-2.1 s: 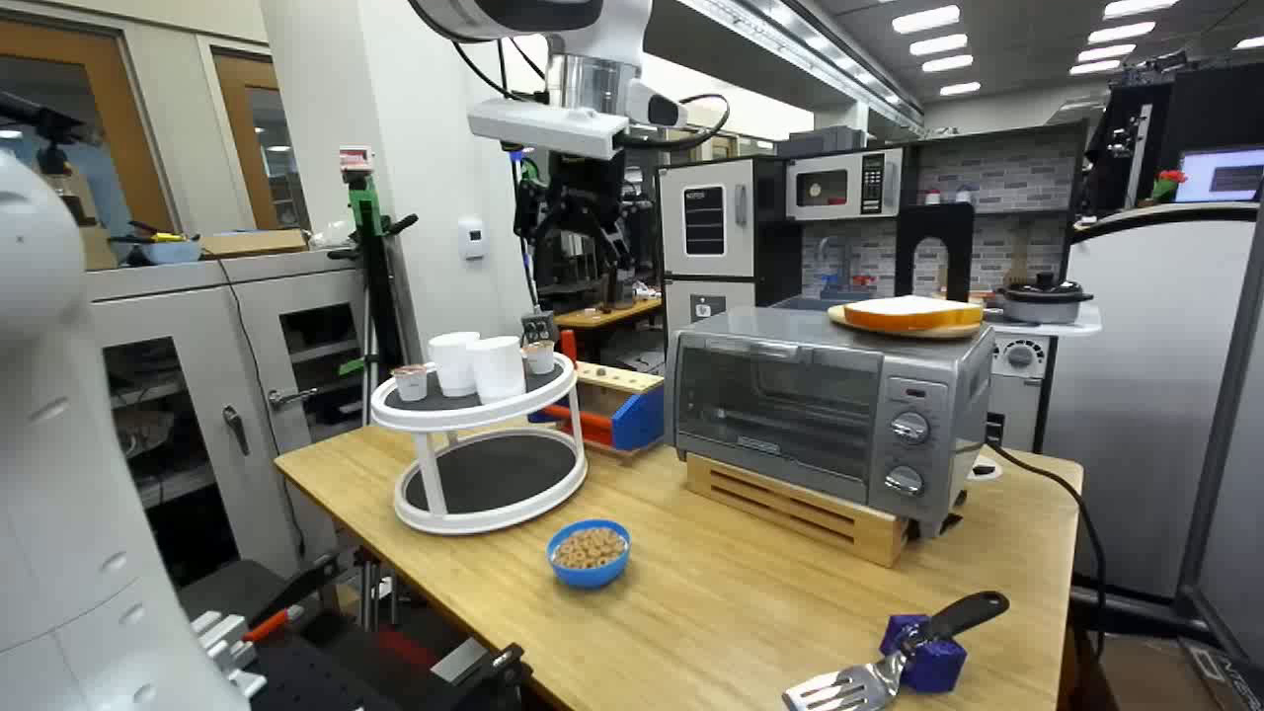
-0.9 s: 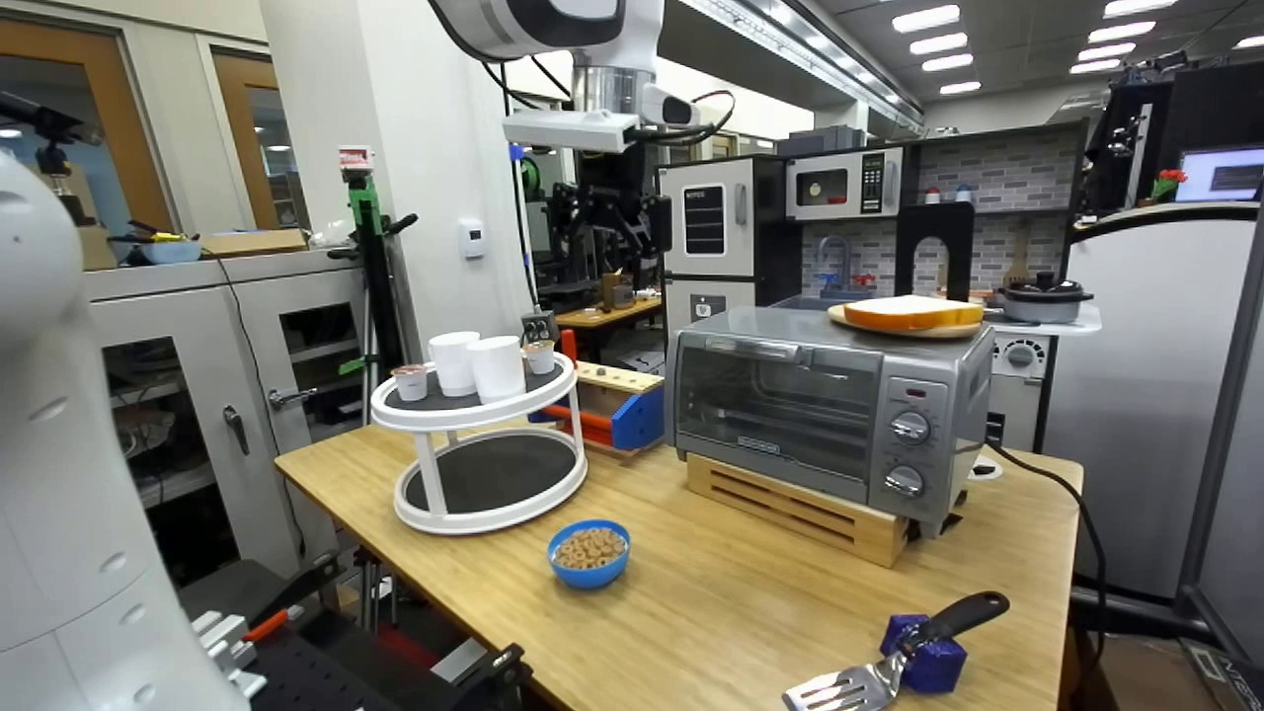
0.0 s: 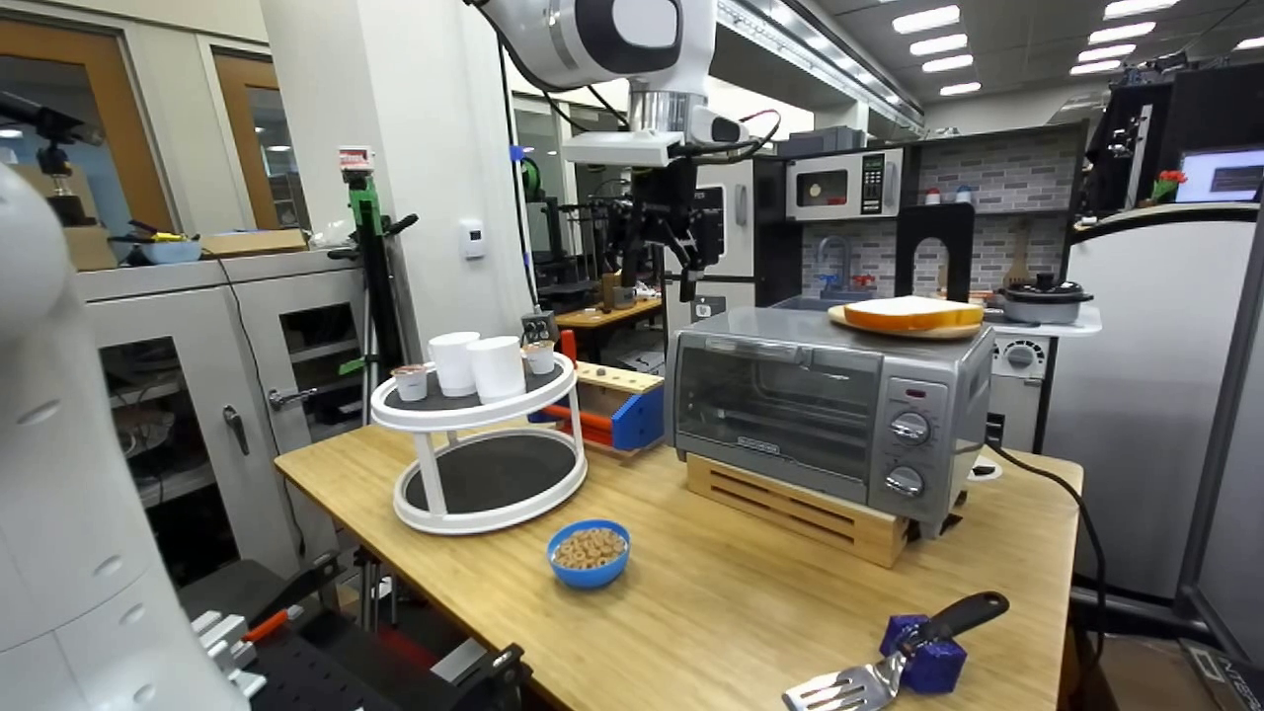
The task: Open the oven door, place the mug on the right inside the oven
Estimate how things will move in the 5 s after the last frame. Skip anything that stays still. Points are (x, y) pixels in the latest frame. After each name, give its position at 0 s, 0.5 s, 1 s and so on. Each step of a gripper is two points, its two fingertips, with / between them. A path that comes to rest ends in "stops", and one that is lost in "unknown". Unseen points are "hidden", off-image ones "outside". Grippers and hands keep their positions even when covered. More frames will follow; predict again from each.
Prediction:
gripper: (684, 299)/(629, 287) (683, 299)/(628, 287) (725, 286)/(672, 288) (717, 289)/(677, 299) (711, 293)/(674, 303) (668, 283)/(649, 285) (671, 289)/(666, 294) (668, 289)/(665, 295) (636, 290)/(662, 295) (635, 290)/(669, 296) (635, 292)/(671, 298)

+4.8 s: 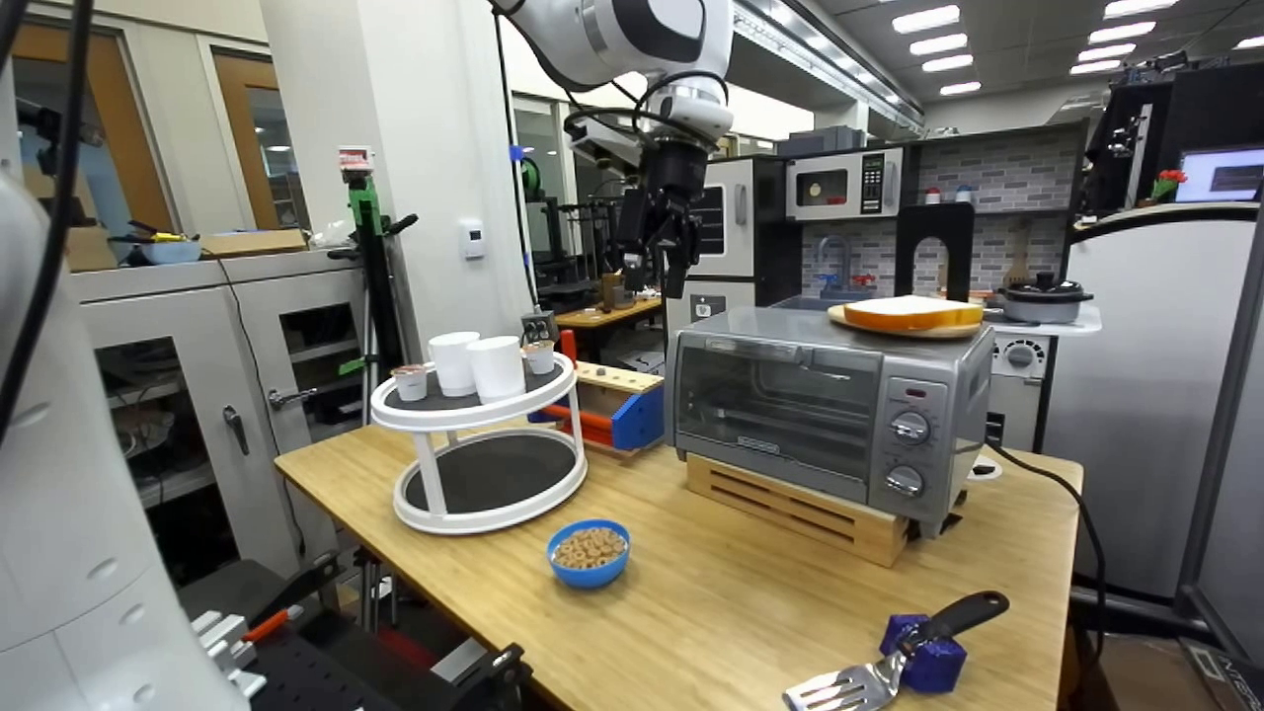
gripper: (635, 291)/(670, 297) (639, 292)/(678, 298) (680, 300)/(719, 306) (700, 316)/(739, 322) (707, 318)/(745, 325) (707, 327)/(744, 335) (704, 328)/(742, 338) (704, 319)/(740, 327) (710, 335)/(745, 343) (713, 339)/(746, 347) (705, 352)/(737, 363)

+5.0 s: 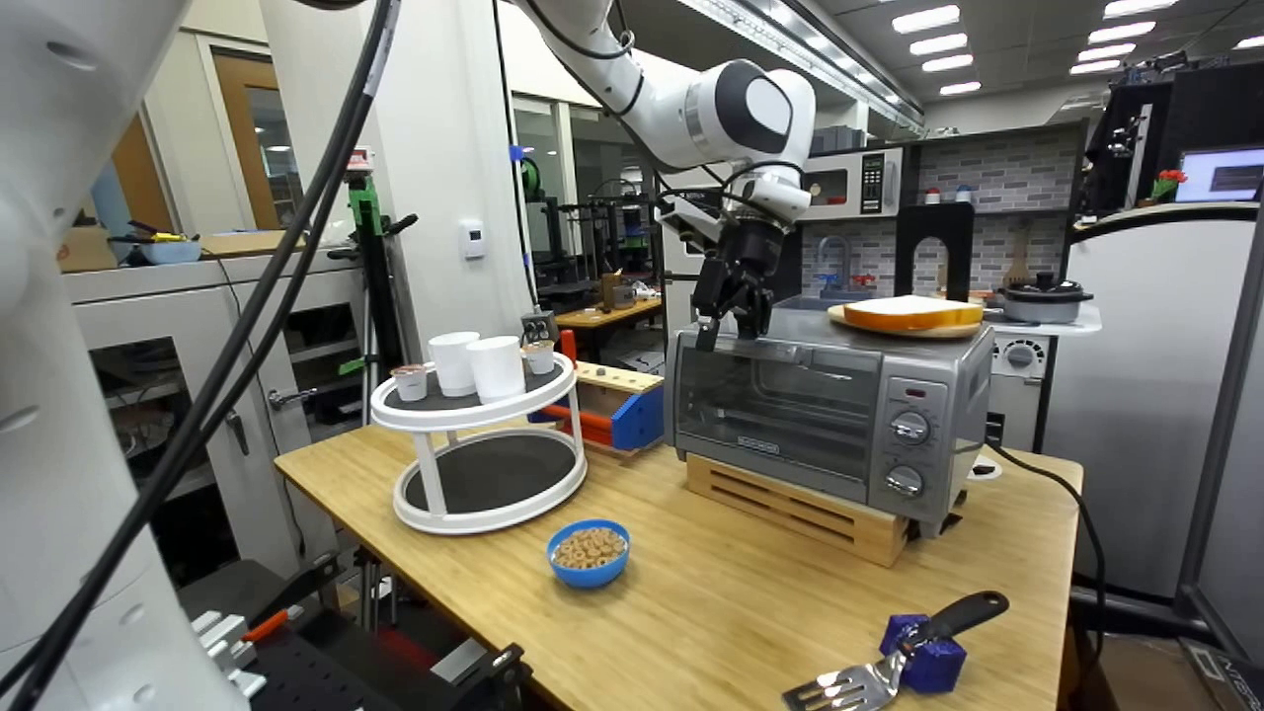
glass oven door: (772, 405) (771, 407) (769, 409) (768, 409) (762, 409) (752, 410) (742, 412) (736, 416) (726, 425) (716, 433) (713, 435)
wooden crate: (810, 506) (810, 506) (810, 506) (810, 506) (804, 506) (795, 506) (790, 506) (790, 506) (784, 508) stops
wooden plate with bread slice: (909, 316) (909, 316) (909, 316) (909, 316) (903, 317) (894, 318) (889, 318) (889, 318) (883, 321) stops
gripper: (705, 352)/(737, 363) (710, 359)/(731, 366) (719, 365)/(725, 367) (718, 365)/(725, 367) (709, 369)/(716, 371) (688, 376)/(695, 377) (679, 384)/(687, 383) (673, 392)/(681, 391) (659, 402)/(667, 401) (623, 412)/(643, 410) (598, 407)/(644, 404)

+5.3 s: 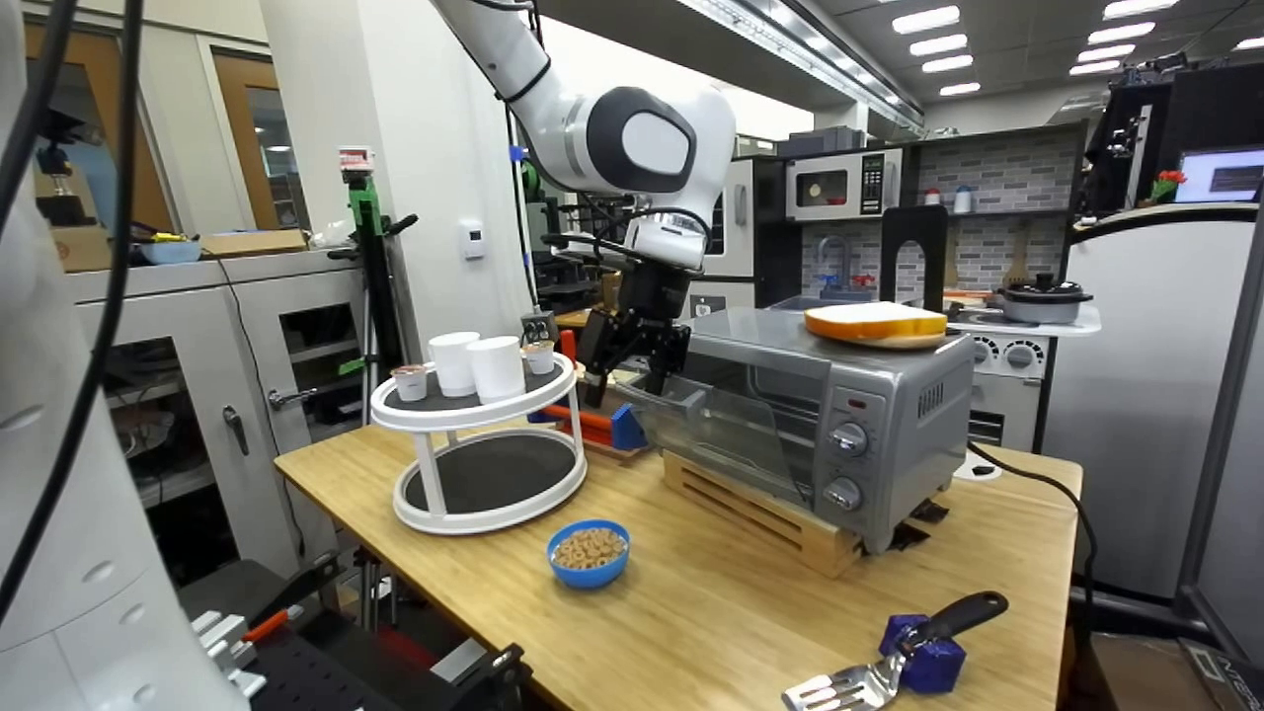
glass oven door: (711, 436) (707, 442) (704, 448) (681, 506) (677, 517) stops
blue bowl of cereal: (589, 553) (589, 553) (589, 553) (447, 581) hidden hidden hidden hidden hidden hidden hidden
gripper: (594, 405)/(645, 403) (596, 402)/(647, 400) (593, 378)/(636, 372) (588, 373)/(629, 366) (584, 378)/(624, 372) (550, 381)/(595, 376) stops

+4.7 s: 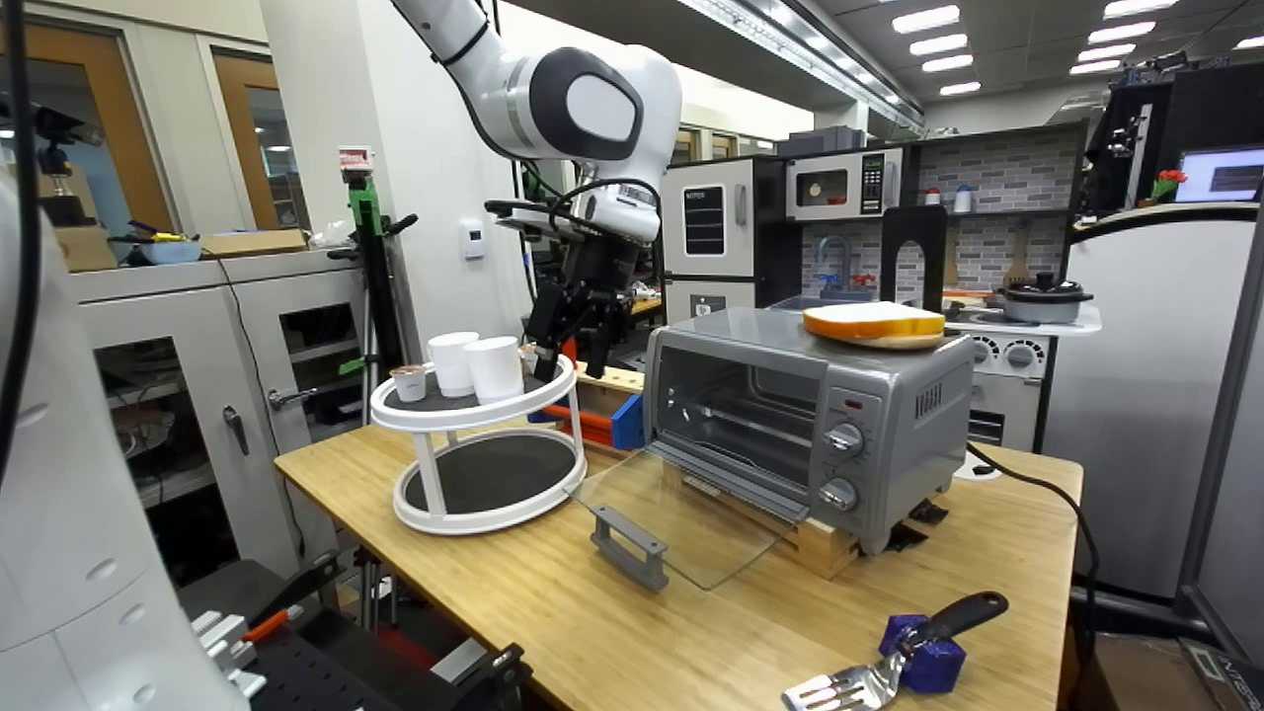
gripper: (545, 380)/(590, 376) (545, 379)/(589, 374) (539, 371)/(579, 366) (529, 359)/(564, 354) (536, 350)/(563, 345) (531, 308)/(548, 303) (516, 289)/(530, 284) (515, 289)/(530, 284) (500, 279)/(511, 271) (480, 279)/(487, 267) (469, 299)/(477, 284)

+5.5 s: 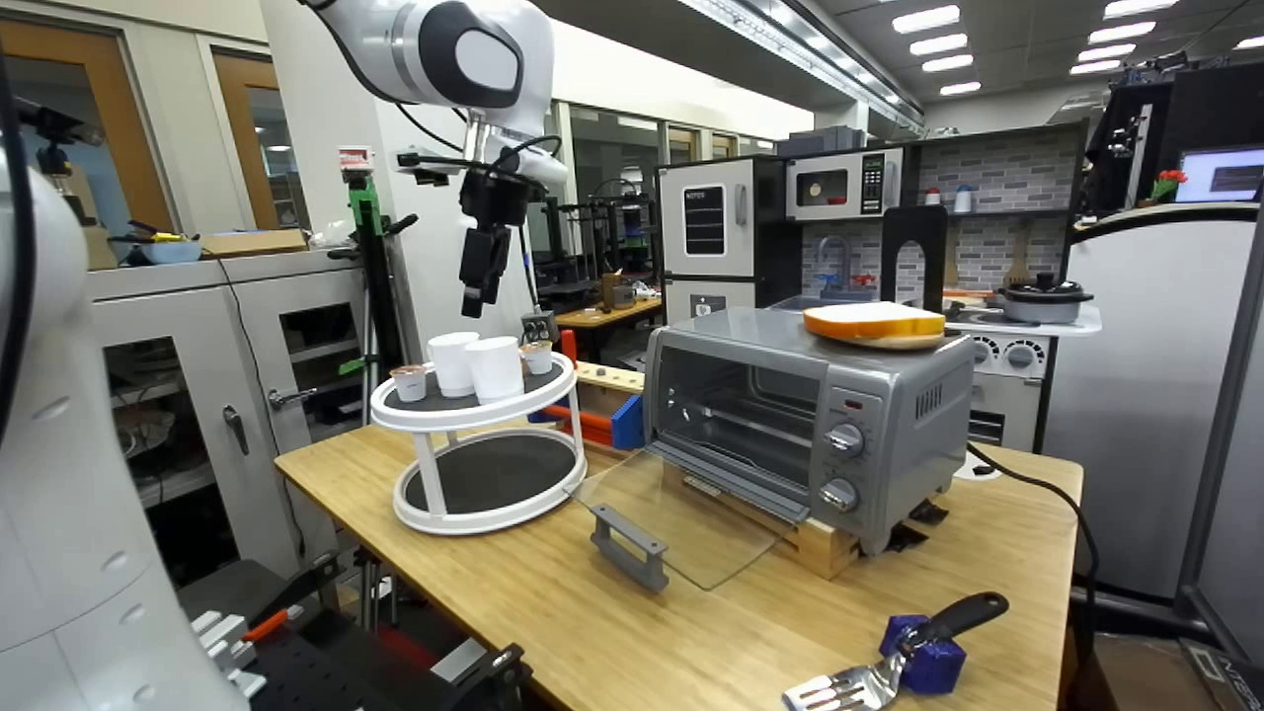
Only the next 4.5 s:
white mug: (496, 369) (496, 369) (496, 369) (496, 369) (496, 369) (497, 369) (505, 369) (508, 369) (512, 366) (524, 359)
gripper: (473, 315)/(486, 302) (475, 341)/(487, 331) (477, 338)/(487, 328) (475, 346)/(484, 337) (478, 360)/(488, 354) (491, 360)/(502, 355) (496, 368)/(502, 365) (501, 364)/(501, 363) (504, 358)/(504, 358) (517, 349)/(517, 349)

